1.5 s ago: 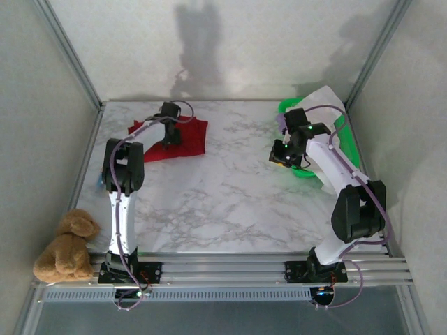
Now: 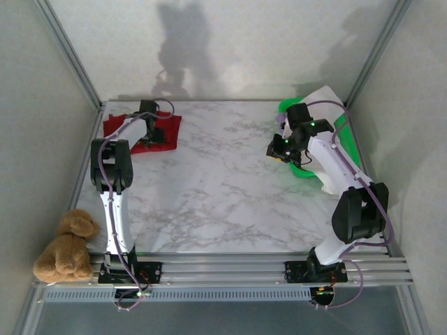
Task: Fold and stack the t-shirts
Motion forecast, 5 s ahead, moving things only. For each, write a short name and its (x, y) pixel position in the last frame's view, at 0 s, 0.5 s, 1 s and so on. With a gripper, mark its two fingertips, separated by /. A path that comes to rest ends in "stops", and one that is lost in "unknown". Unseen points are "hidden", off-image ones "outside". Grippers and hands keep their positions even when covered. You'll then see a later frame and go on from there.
folded red t-shirt: (142, 133) (139, 131) (136, 130) (134, 128) (134, 126) stops
robot's left gripper: (140, 141)/(158, 141) (133, 133)/(150, 135) (132, 133)/(150, 132) (104, 132)/(120, 123) (113, 131)/(127, 121) (116, 125)/(131, 115) (93, 97)/(113, 85) (118, 148)/(143, 142) (113, 163)/(139, 156) (116, 168)/(140, 161) (120, 163)/(144, 157)
robot's right gripper: (270, 156)/(274, 158) (270, 155)/(274, 157) (270, 154)/(274, 156) (269, 155)/(274, 157) (269, 155)/(274, 157) (268, 154)/(274, 157) (260, 148)/(282, 156) (278, 157)/(303, 159) (287, 155)/(312, 156) (297, 153)/(321, 155) (292, 152)/(316, 153)

